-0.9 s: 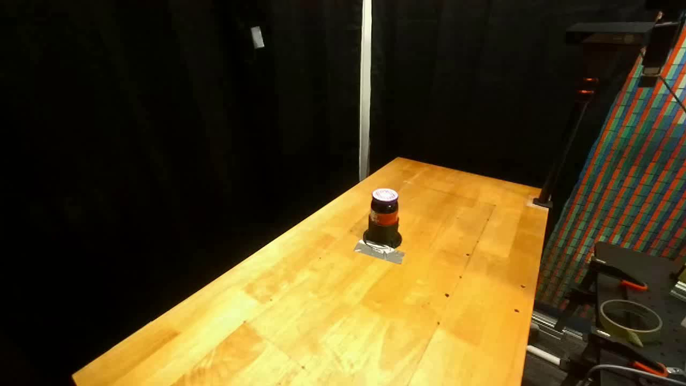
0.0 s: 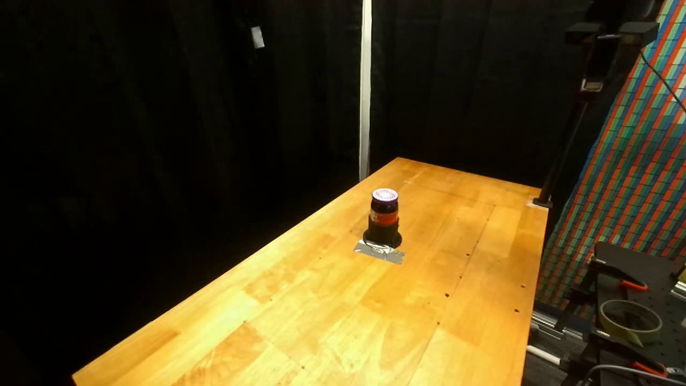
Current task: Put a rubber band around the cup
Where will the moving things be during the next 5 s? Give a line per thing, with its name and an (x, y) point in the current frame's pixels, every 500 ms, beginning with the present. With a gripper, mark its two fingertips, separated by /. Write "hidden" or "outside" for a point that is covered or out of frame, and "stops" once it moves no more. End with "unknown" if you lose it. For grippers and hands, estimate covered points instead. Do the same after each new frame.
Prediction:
thin rubber band: (590, 93) (477, 130) (440, 150) (408, 168) (385, 183) (387, 189) (389, 194) (392, 200) (397, 203) stops
gripper: (592, 82)/(588, 99) (482, 127)/(472, 143) (433, 159)/(418, 174) (407, 169)/(390, 183) (391, 180)/(372, 193) (387, 188)/(368, 202) (390, 196)/(370, 209) (409, 198)/(389, 210) (418, 206)/(399, 218) (420, 208)/(413, 213) (418, 214)/(415, 216)

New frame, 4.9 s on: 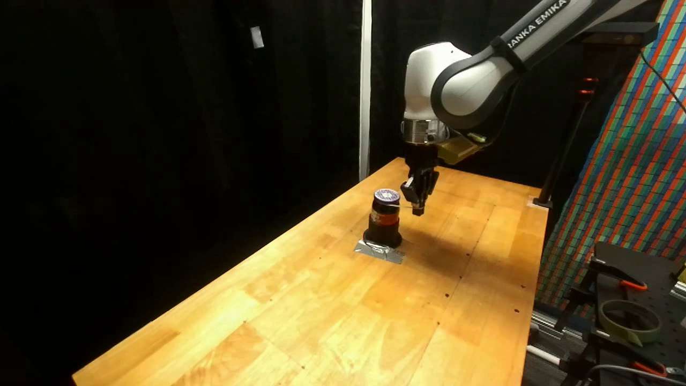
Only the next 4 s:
gripper: (420, 213)/(417, 214) (413, 214)/(410, 216) (411, 207)/(409, 209) (410, 195)/(407, 197) (408, 205)/(405, 207) stops

